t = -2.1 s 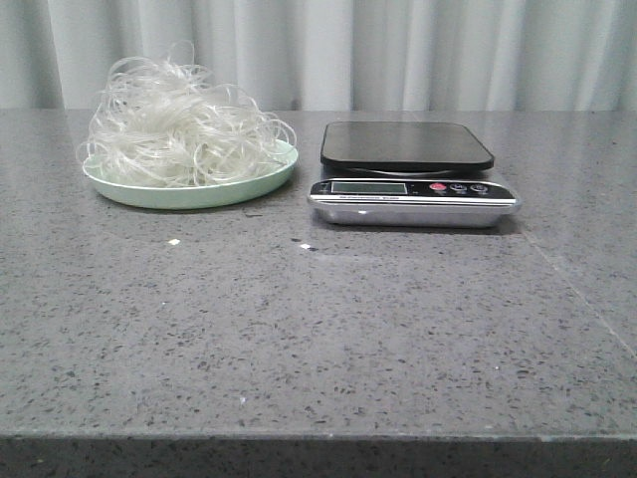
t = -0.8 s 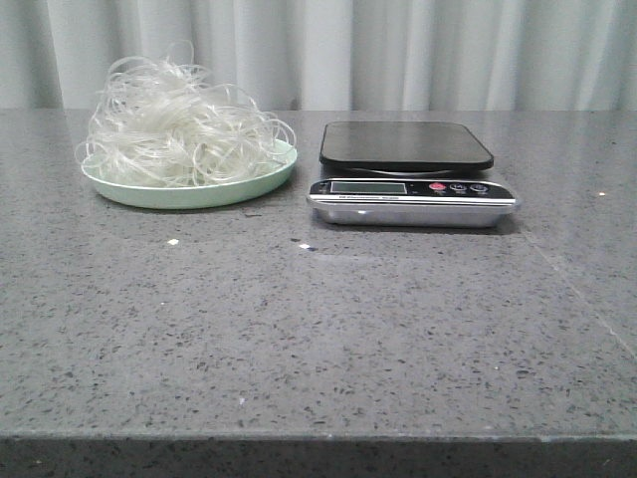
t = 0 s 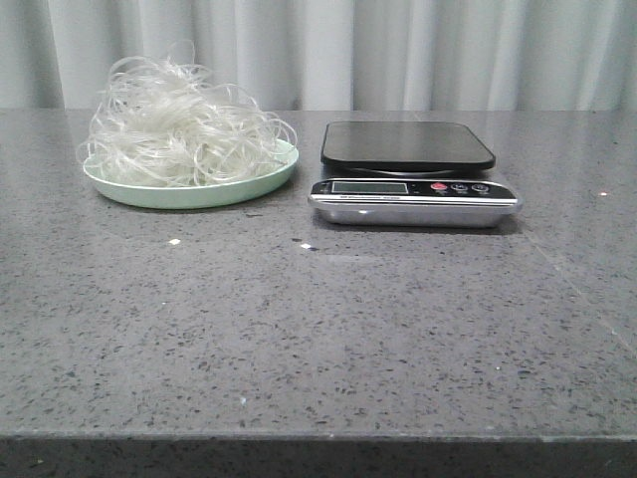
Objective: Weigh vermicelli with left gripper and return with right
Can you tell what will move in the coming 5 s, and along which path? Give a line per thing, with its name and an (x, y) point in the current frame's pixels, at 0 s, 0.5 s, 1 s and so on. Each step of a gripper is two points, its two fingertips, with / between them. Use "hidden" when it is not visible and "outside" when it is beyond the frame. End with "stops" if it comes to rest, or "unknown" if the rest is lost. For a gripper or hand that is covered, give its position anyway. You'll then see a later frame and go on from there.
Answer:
white vermicelli bundle: (183, 130) (183, 130) (183, 130) (184, 136) (185, 141) (185, 87) (288, 53) (416, 31) (419, 102) stops
left gripper: outside outside (119, 71)/(198, 73) (136, 93)/(193, 95) (154, 116)/(187, 118) (159, 57)/(181, 59) outside outside (385, 72)/(415, 72) outside outside

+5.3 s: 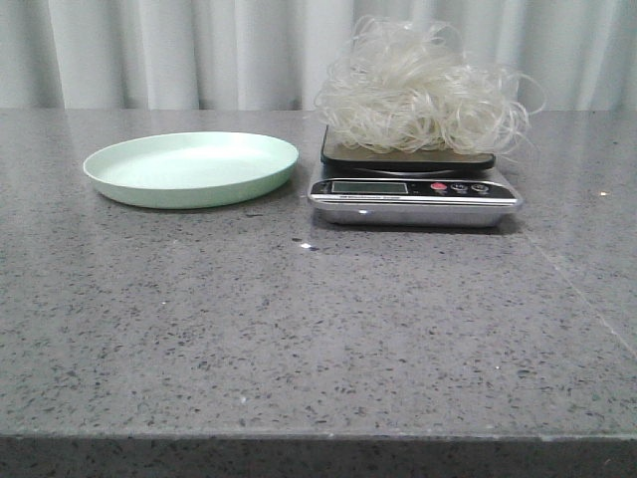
right gripper: outside outside outside outside outside outside (397, 54)/(460, 37) (400, 94)/(442, 81) (412, 97)/(433, 92) outside outside

